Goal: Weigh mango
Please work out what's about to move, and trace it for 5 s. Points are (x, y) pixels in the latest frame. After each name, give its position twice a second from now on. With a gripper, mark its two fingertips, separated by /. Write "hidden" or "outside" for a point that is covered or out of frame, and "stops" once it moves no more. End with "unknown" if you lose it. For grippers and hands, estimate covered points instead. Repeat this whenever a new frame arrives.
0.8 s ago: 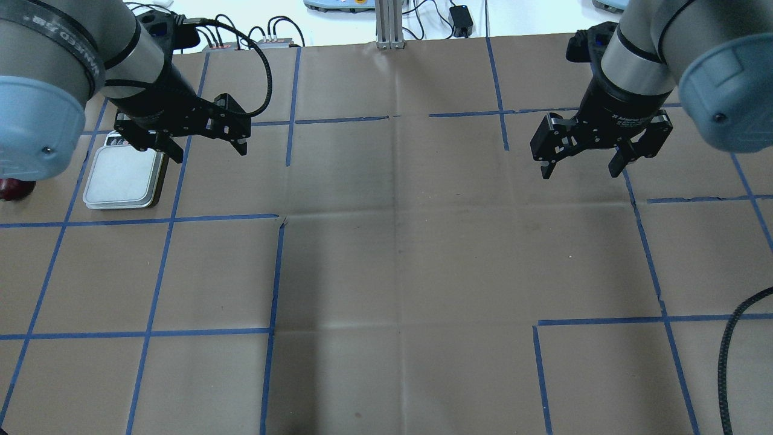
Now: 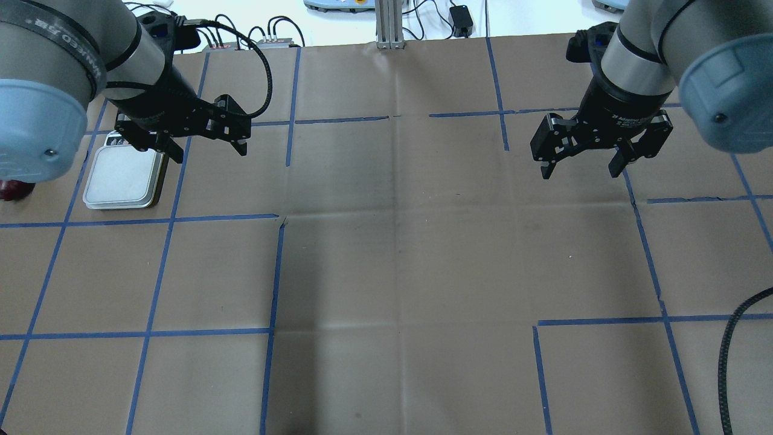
left gripper: (179, 162)/(243, 155) (178, 162)/(242, 156) (178, 163)/(241, 157) (156, 165)/(217, 159) (108, 169)/(166, 163) (61, 173)/(116, 168) (19, 173)/(55, 168) (0, 173)/(24, 166) (0, 172)/(25, 167) (2, 172)/(32, 175) (2, 172)/(34, 181)

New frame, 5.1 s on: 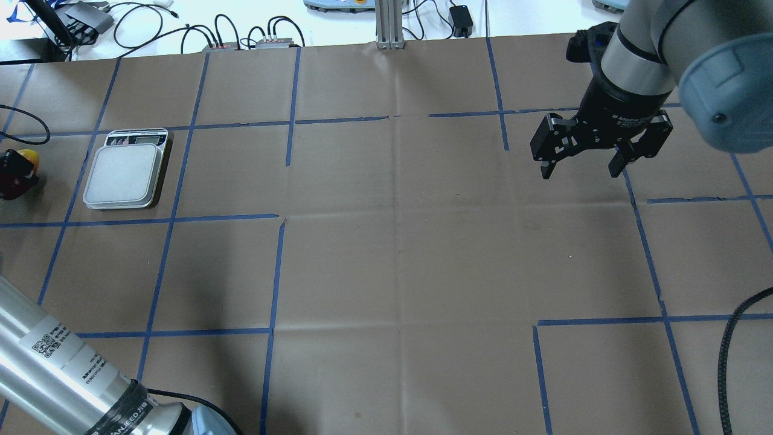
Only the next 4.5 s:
red-yellow mango: (16, 174) (45, 155) (103, 157) (111, 162) stops
left gripper: (2, 172)/(34, 181) (29, 152)/(62, 162) (88, 157)/(120, 167) (95, 159)/(128, 167) (89, 148)/(131, 150) (82, 138)/(133, 133) (78, 129)/(138, 118) (105, 140)/(167, 130) (131, 152)/(195, 142) (158, 163)/(224, 154)

